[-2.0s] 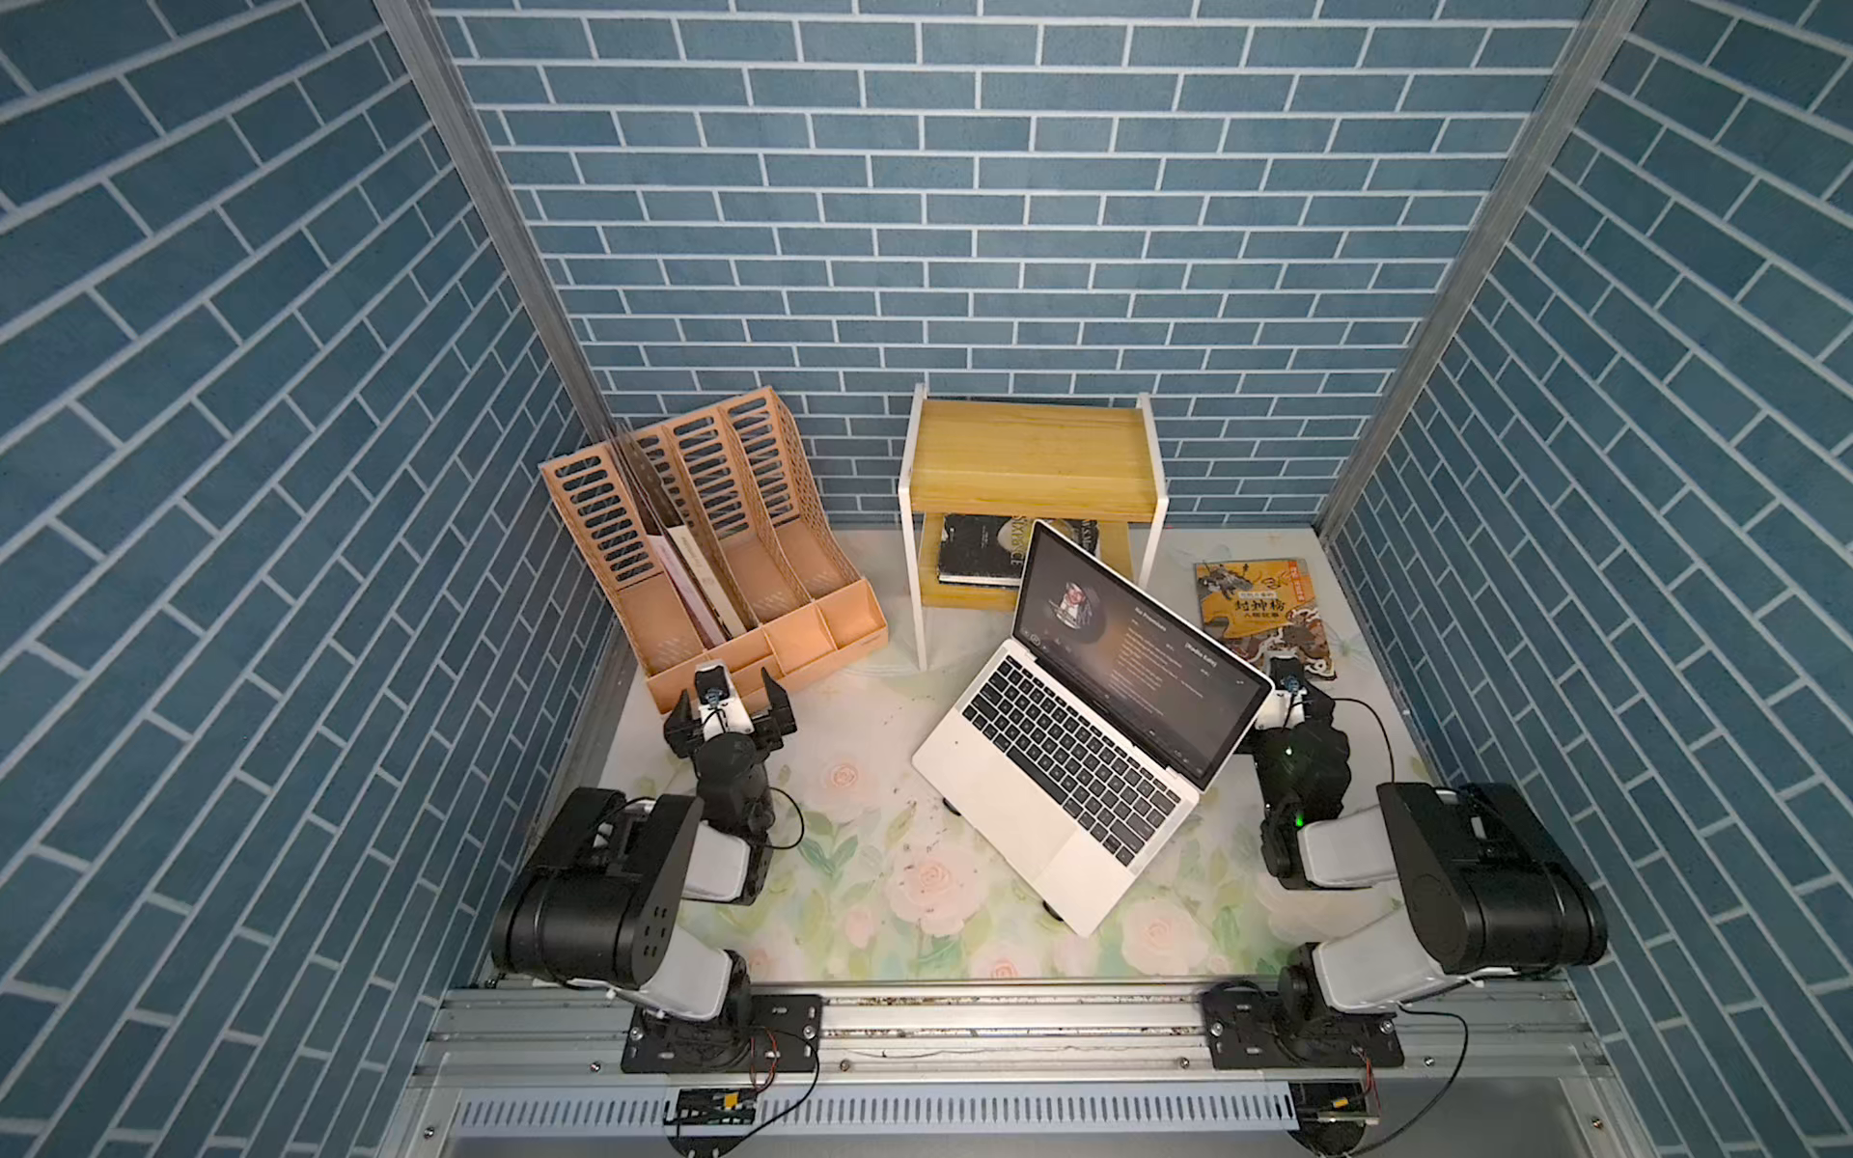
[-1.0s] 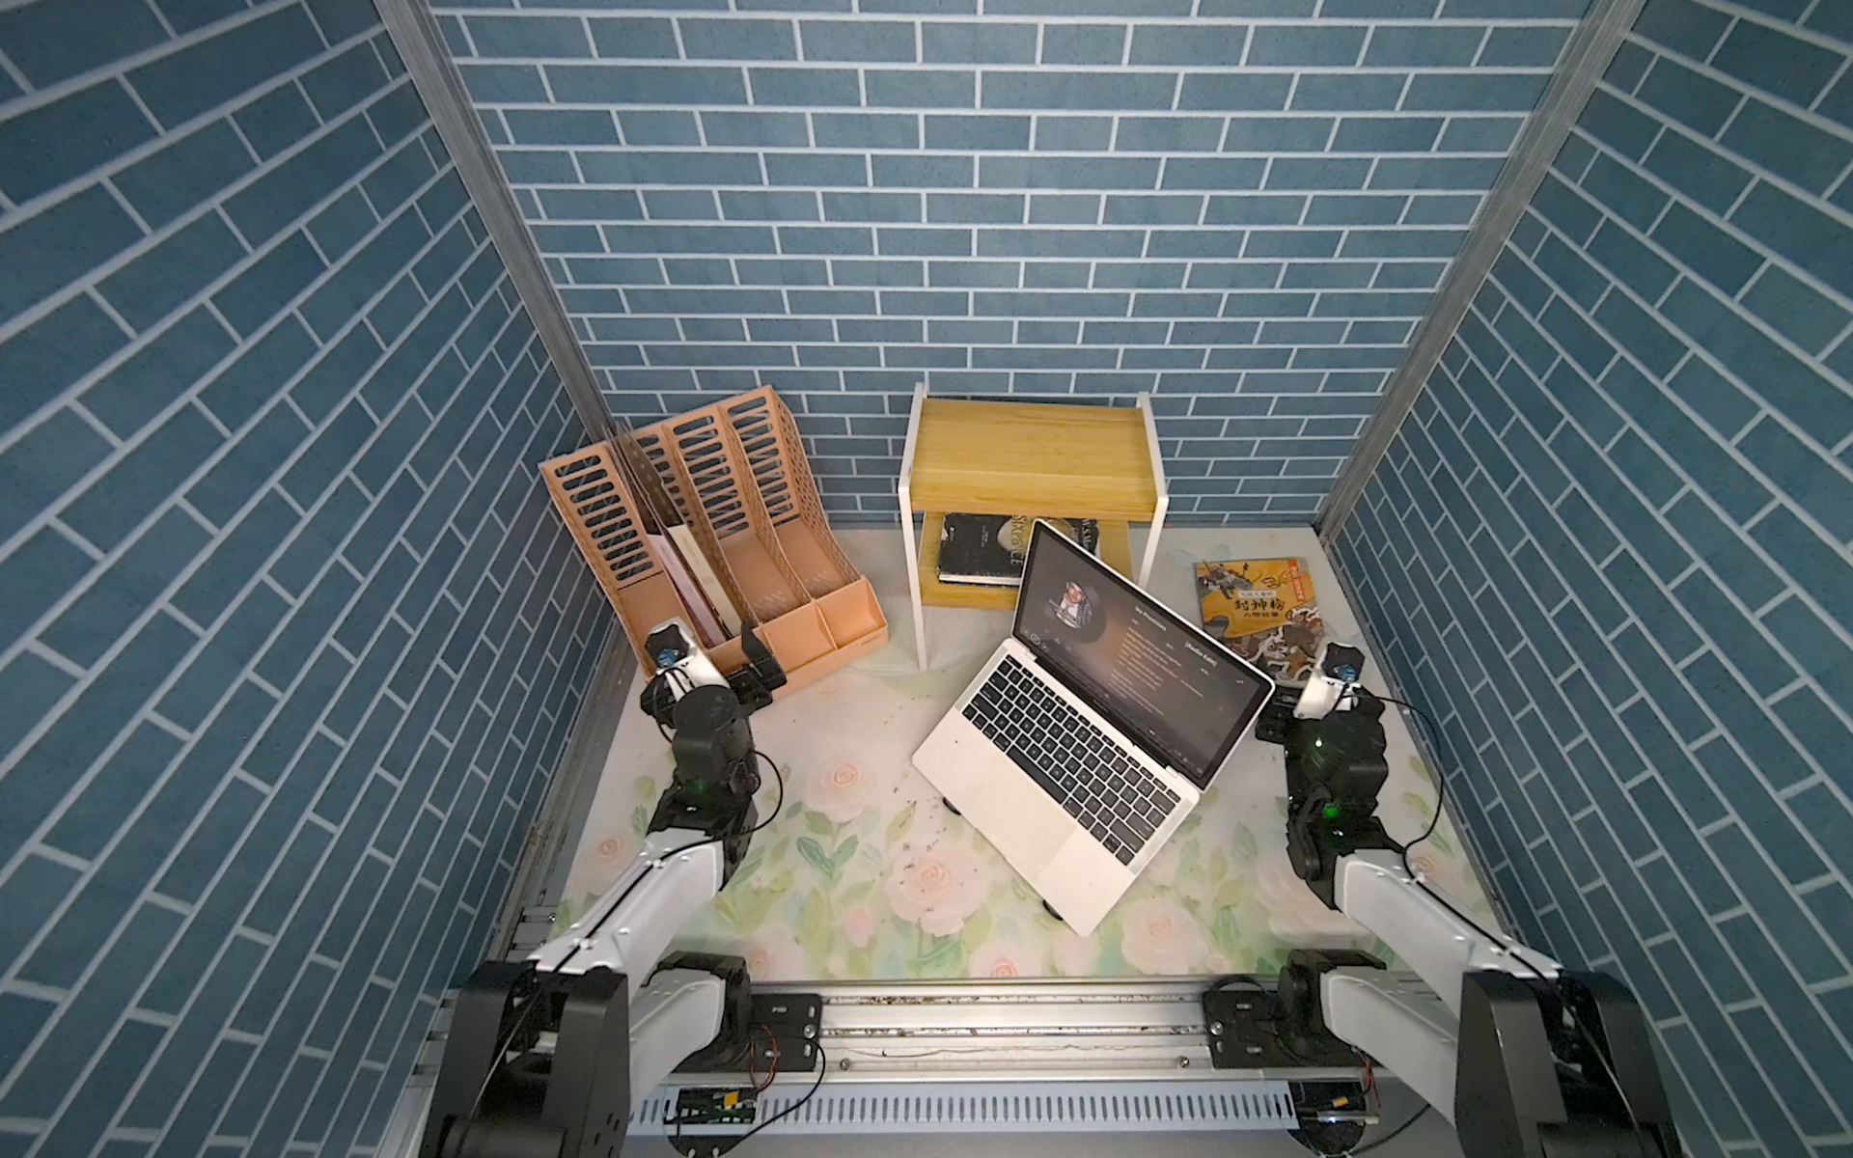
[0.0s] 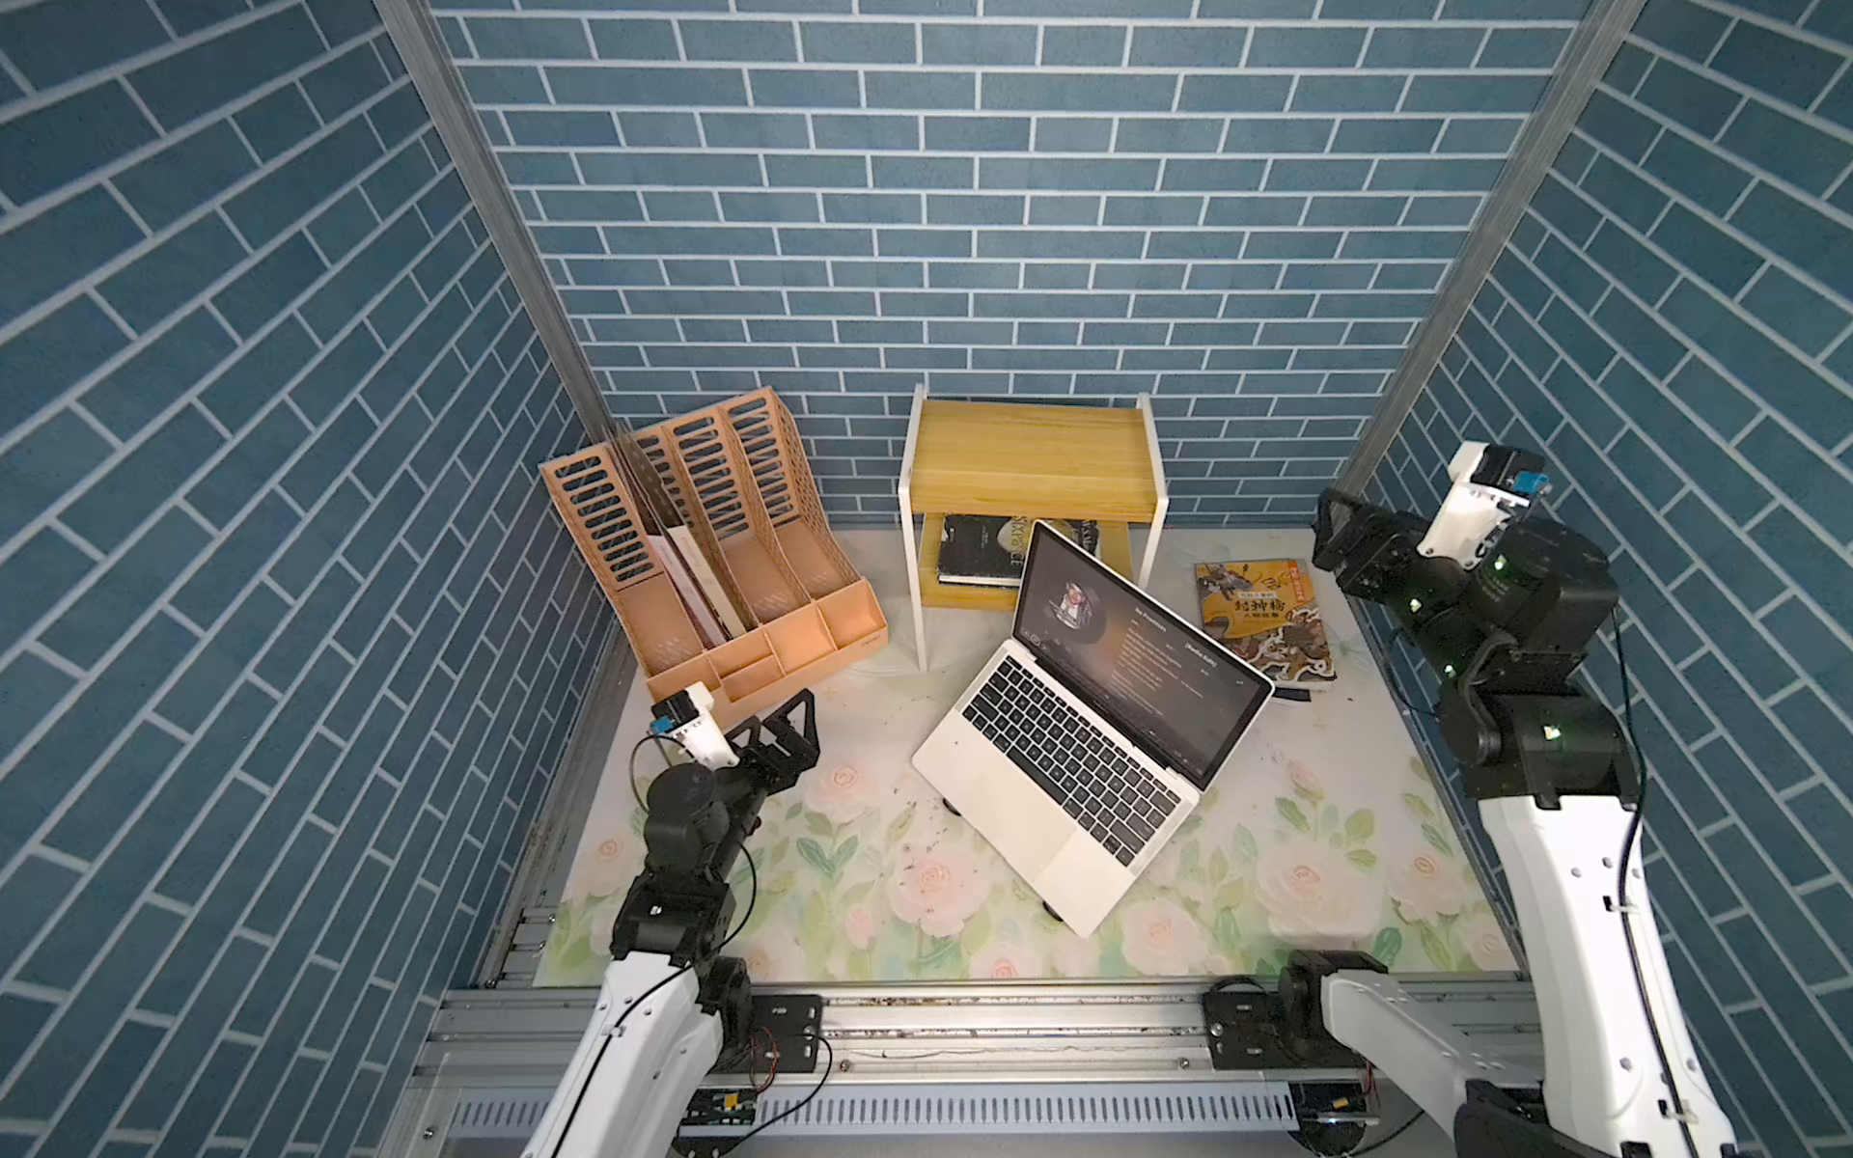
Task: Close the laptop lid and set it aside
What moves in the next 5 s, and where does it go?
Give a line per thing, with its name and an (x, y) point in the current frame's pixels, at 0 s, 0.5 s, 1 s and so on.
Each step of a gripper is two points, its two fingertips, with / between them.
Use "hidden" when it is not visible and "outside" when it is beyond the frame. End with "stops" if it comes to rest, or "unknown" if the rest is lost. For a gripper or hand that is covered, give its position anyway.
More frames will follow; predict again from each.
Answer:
silver laptop: (1092, 724) (1092, 724) (1092, 724) (1087, 726) (1076, 740) (1063, 759) (1060, 773) stops
robot's left gripper: (760, 719)/(811, 694) (873, 747)/(922, 736) (905, 772)/(961, 760) (942, 776)/(1001, 765) (931, 784)/(993, 766) (854, 763)/(922, 730) (773, 729)/(811, 694) (848, 682)/(901, 668) (909, 697)/(970, 689) (947, 737)/(995, 731) (941, 775)/(990, 766)
robot's right gripper: (1325, 494)/(1395, 516) (1204, 500)/(1230, 505) (1191, 555)/(1199, 556) (1165, 602)/(1169, 601) (1134, 625)/(1142, 624) (1092, 665)/(1105, 662) (1050, 707)/(1062, 703) (1031, 728)/(1040, 726) (1046, 728)/(1054, 728) (1056, 724)/(1063, 724) (1070, 735)/(1078, 735)

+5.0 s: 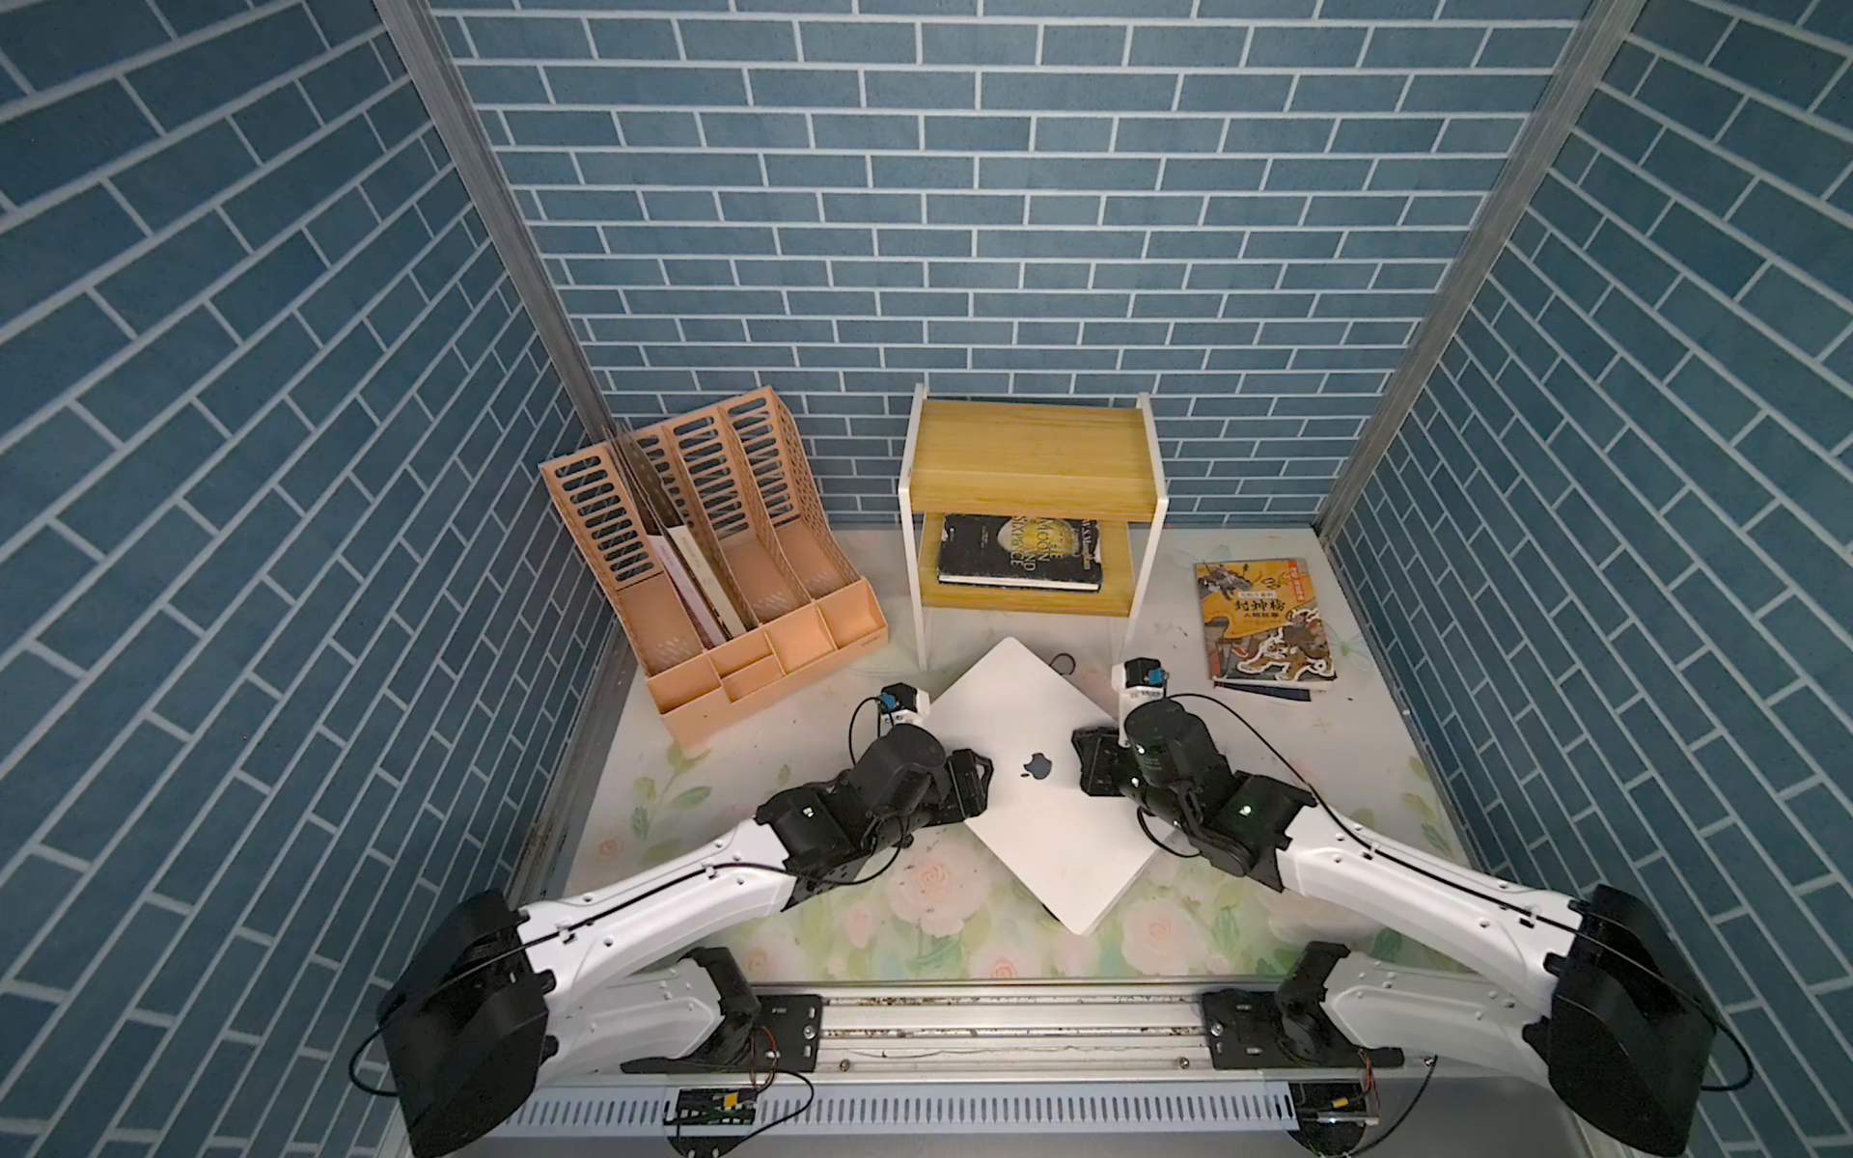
robot's left gripper: (941, 775)/(991, 766) (956, 771)/(1009, 760) (956, 775)/(1011, 764) (954, 785)/(1009, 774) (954, 794)/(1009, 783) (952, 794)/(1008, 783) (949, 794)/(1005, 783) (935, 764)/(994, 749) (897, 751)/(951, 725) (874, 767)/(916, 732) (875, 769)/(912, 731)
robot's right gripper: (1074, 736)/(1082, 737) (1148, 736)/(1187, 746) (1150, 776)/(1203, 792) (1140, 797)/(1173, 810) (1139, 805)/(1155, 811) (1130, 804)/(1136, 805) (1129, 801)/(1134, 801) (1129, 797)/(1134, 797) (1130, 783)/(1135, 784) (1139, 778)/(1143, 780) (1145, 769)/(1148, 773)

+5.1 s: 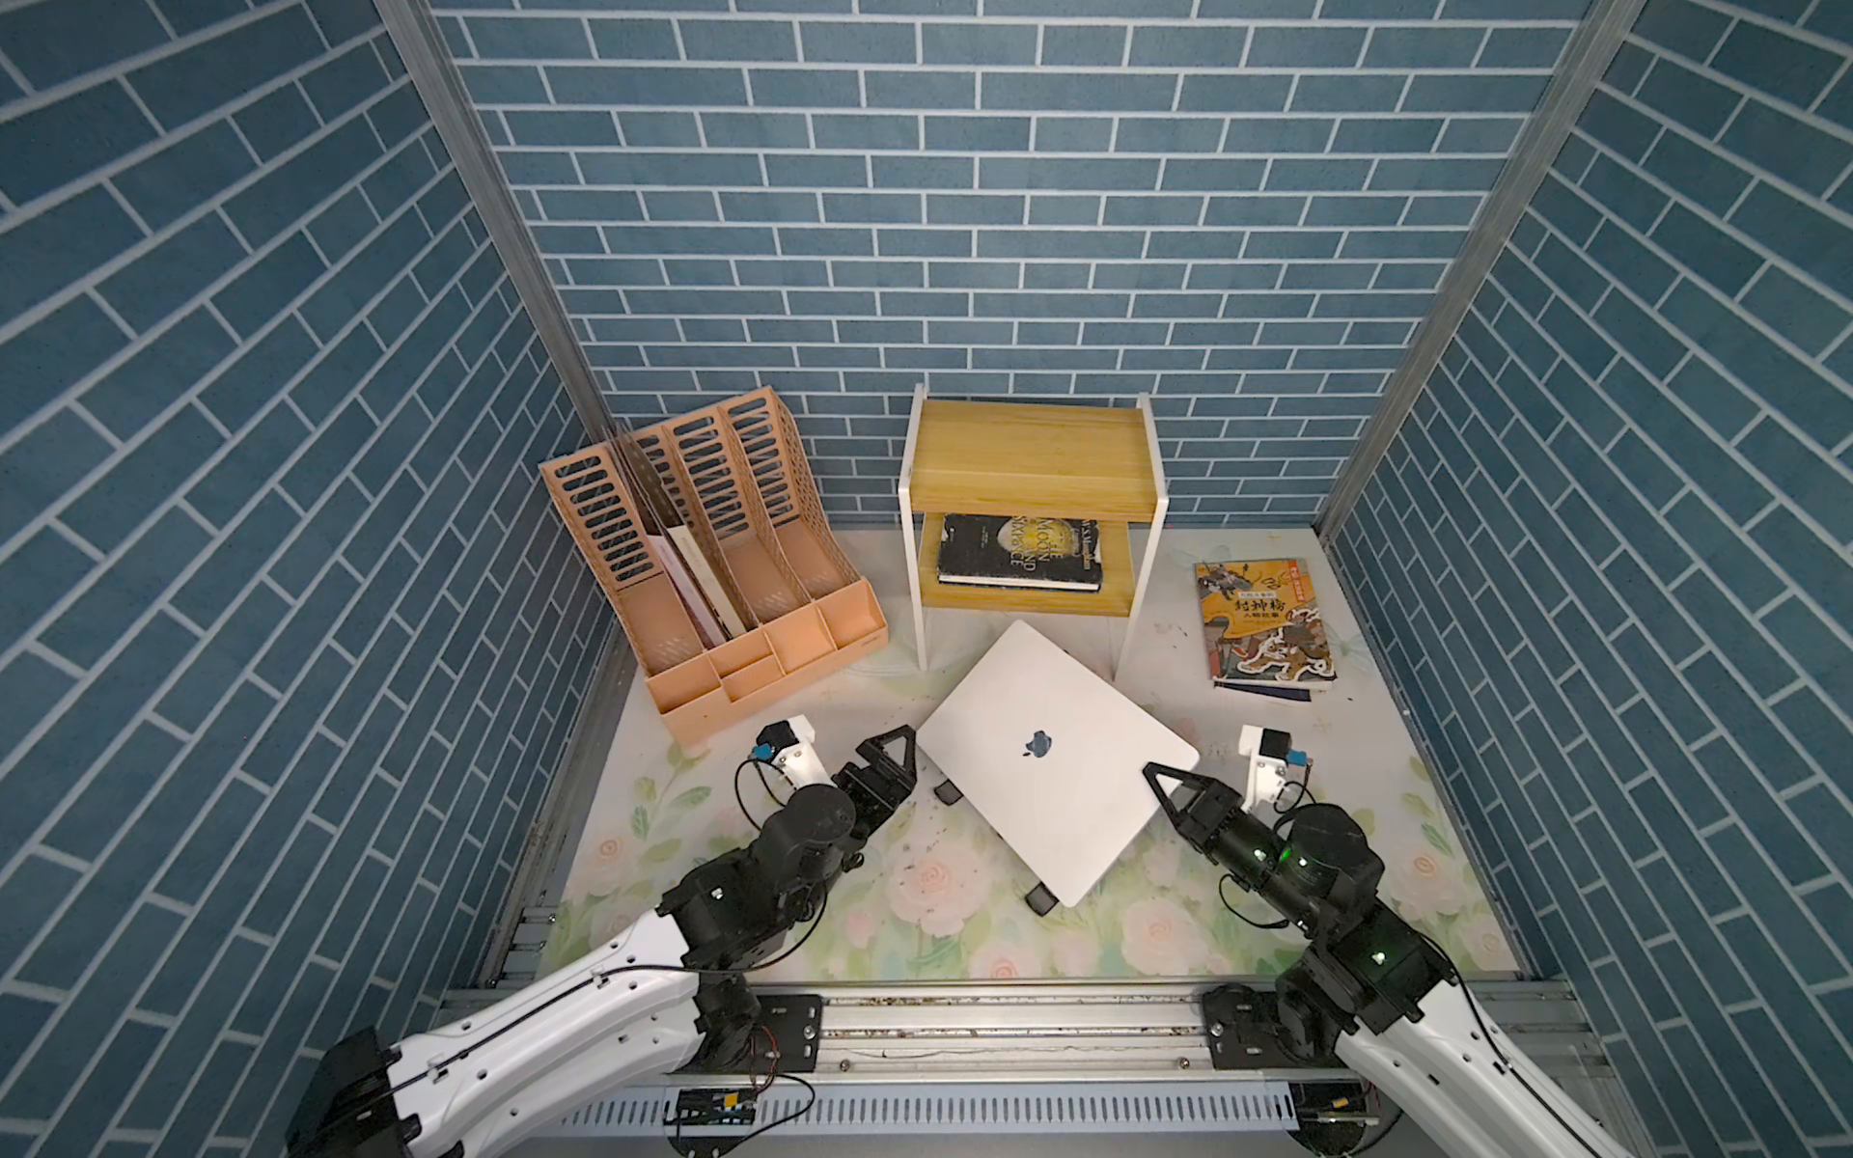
silver laptop: (1057, 758) (1052, 751) (1042, 739) (1036, 718) (1032, 676) (1036, 629) (1045, 577) (1074, 540) (1091, 528) (1099, 515) (1095, 486)
robot's left gripper: (875, 769)/(912, 731) (848, 759)/(882, 719) (801, 754)/(838, 712) (794, 742)/(829, 699) (804, 714)/(841, 678) (856, 664)/(890, 638) (941, 634)/(961, 616) (975, 594)/(989, 578) (988, 578)/(1011, 560) (991, 547)/(1024, 523) (963, 552)/(1006, 523)
robot's right gripper: (1147, 767)/(1150, 771) (1151, 760)/(1153, 764) (1148, 749)/(1149, 753) (1156, 728)/(1156, 731) (1165, 698)/(1163, 702) (1177, 655)/(1173, 657) (1180, 625)/(1176, 628) (1209, 603)/(1202, 605) (1216, 595)/(1211, 600) (1195, 574)/(1194, 581) (1178, 541)/(1177, 549)

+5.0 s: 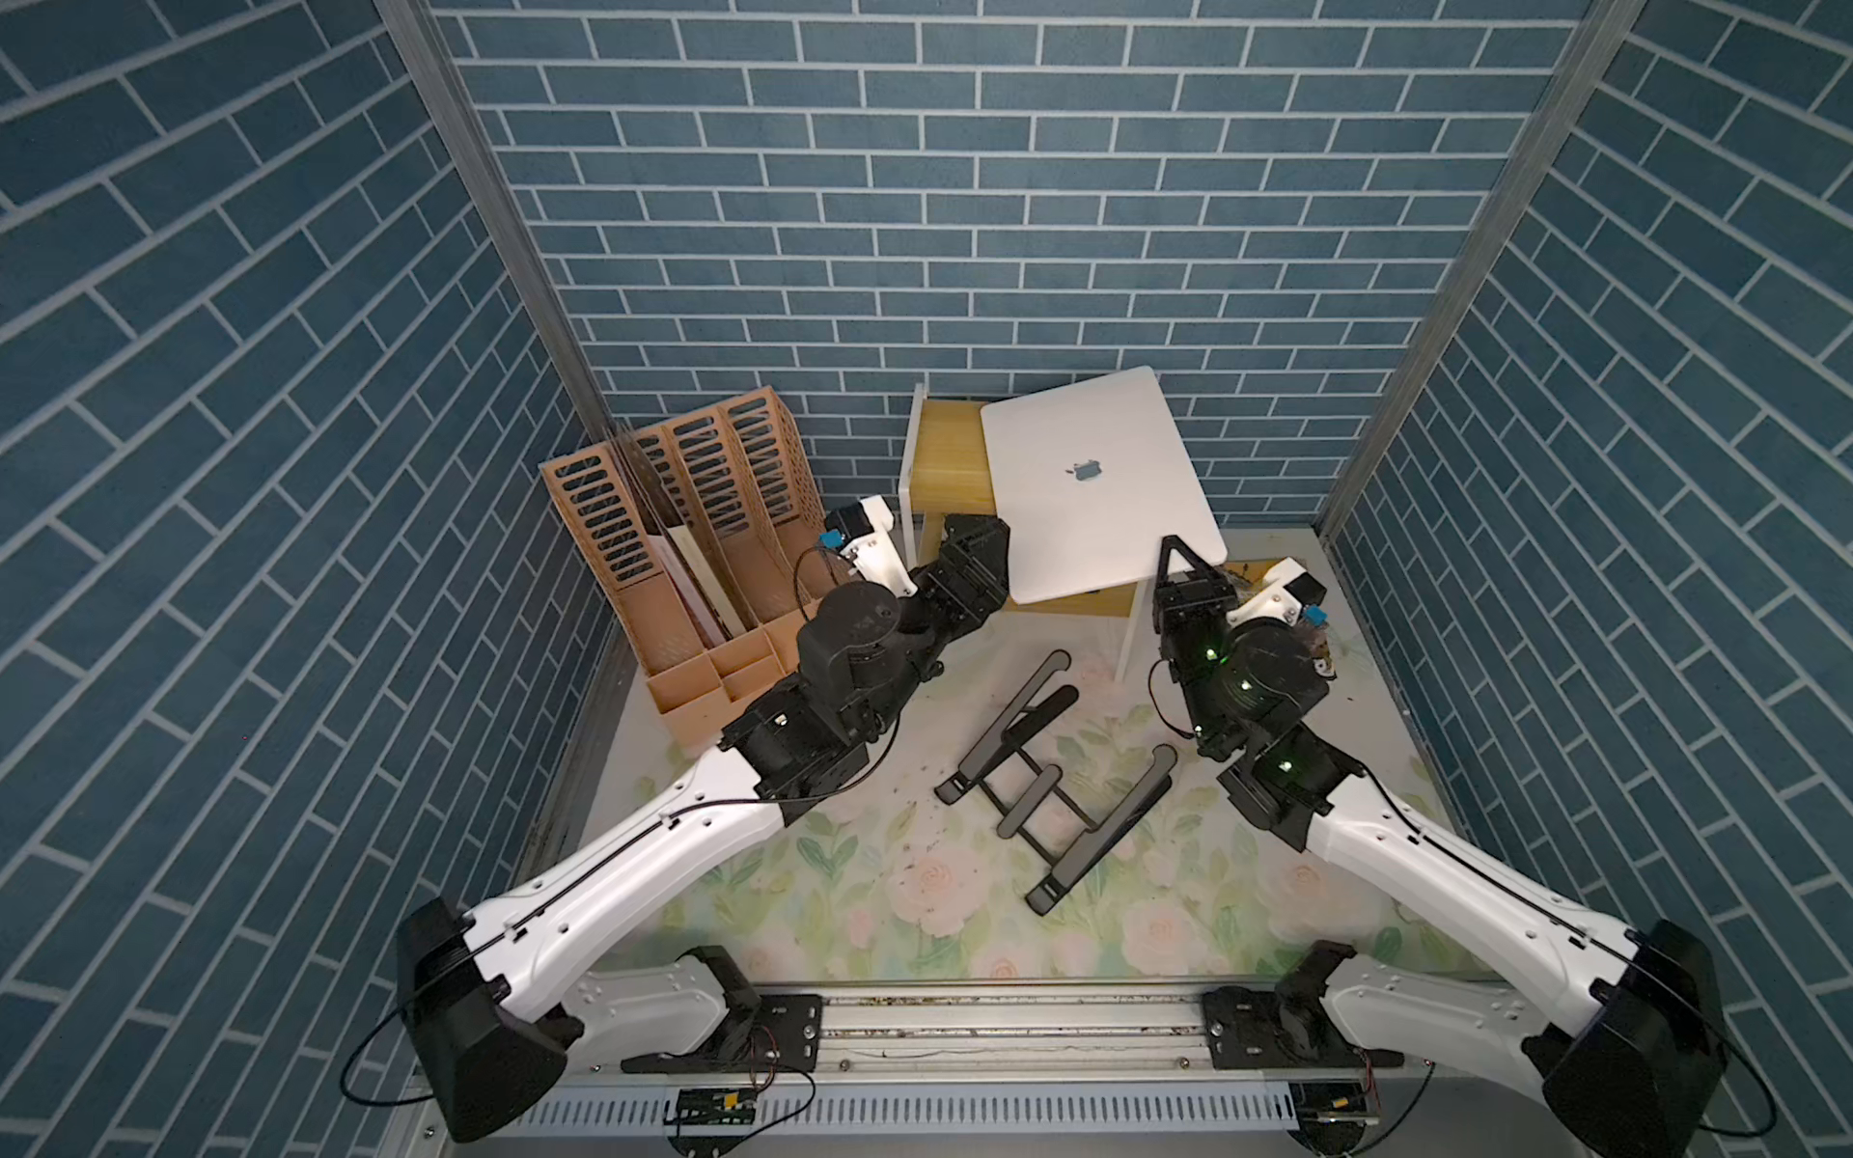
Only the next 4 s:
silver laptop: (1094, 483) (1044, 469) (1027, 455) stops
robot's left gripper: (958, 553)/(1002, 524) (889, 592)/(936, 562) (860, 627)/(907, 596) (851, 635)/(897, 602) (836, 642)/(898, 608) (769, 654)/(853, 631) (710, 691)/(788, 661) (668, 730)/(741, 691) (670, 743)/(744, 709)
robot's right gripper: (1171, 538)/(1170, 546) (1106, 515)/(1106, 525) (1075, 503)/(1074, 515) (1093, 493)/(1087, 532) (1128, 506)/(1123, 571) (1206, 612)/(1227, 659) (1247, 648)/(1338, 674) (1270, 682)/(1353, 710) (1273, 699)/(1350, 727)

